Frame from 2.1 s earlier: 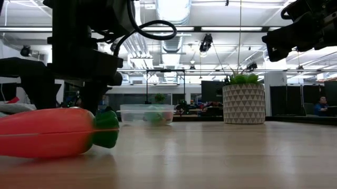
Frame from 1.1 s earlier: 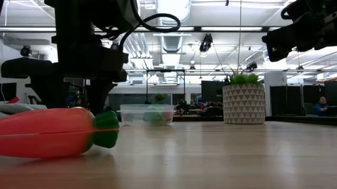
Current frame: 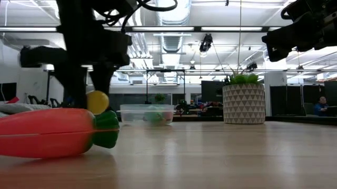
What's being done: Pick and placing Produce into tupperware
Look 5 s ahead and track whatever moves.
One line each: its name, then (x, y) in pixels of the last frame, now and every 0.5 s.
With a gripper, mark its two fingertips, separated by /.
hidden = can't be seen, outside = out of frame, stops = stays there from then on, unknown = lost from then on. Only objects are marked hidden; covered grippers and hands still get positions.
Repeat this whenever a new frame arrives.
yellow toy lemon: (96, 102) (127, 95) (138, 95) (135, 106) (133, 116) stops
robot's left gripper: (106, 107)/(91, 111) (141, 93)/(135, 99) (141, 98)/(137, 102) (142, 98)/(137, 102) (145, 84)/(141, 86) (144, 58)/(140, 44) (128, 48)/(124, 18) (98, 35)/(97, 2) (65, 88)/(46, 71) (72, 99)/(53, 87) (72, 136)/(49, 139)

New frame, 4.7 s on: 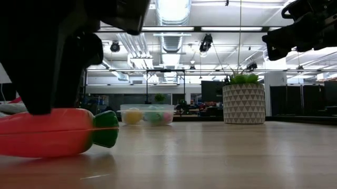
orange toy carrot with green top: (56, 133) (64, 132) (72, 119) (80, 105) (116, 75) (150, 59) (149, 81) (149, 99) (149, 117) stops
robot's left gripper: (74, 108)/(55, 99) (70, 149)/(45, 158) (74, 147)/(44, 155) (74, 145)/(51, 150) (121, 76)/(113, 75) (150, 61)/(149, 62) (146, 87)/(146, 88) (142, 99)/(142, 101) (152, 94)/(153, 95) outside outside
robot's right gripper: (266, 37)/(262, 39) (266, 37)/(262, 39) (266, 37)/(262, 39) (266, 37)/(262, 39) (266, 37)/(262, 40) (266, 37)/(262, 39) (266, 38)/(262, 40) (266, 38)/(262, 40) (266, 38)/(263, 40) (264, 26)/(261, 28) (263, 9)/(260, 12)

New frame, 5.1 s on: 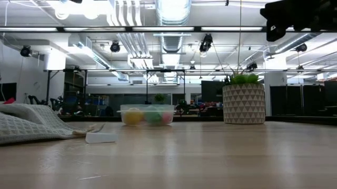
robot's left gripper: outside (73, 5)/(73, 5) (73, 31)/(73, 31) (75, 45)/(75, 45) (76, 45)/(76, 45) (77, 46)/(77, 46) (74, 45)/(74, 45) (74, 48)/(74, 48) (74, 47)/(74, 47) (75, 51)/(75, 51) (75, 50)/(75, 50)
robot's right gripper: (263, 9)/(260, 12) (263, 13)/(260, 15) (263, 15)/(260, 17) (264, 17)/(260, 19) (272, 22)/(269, 24) (271, 36)/(268, 38) (268, 45)/(265, 47) stops

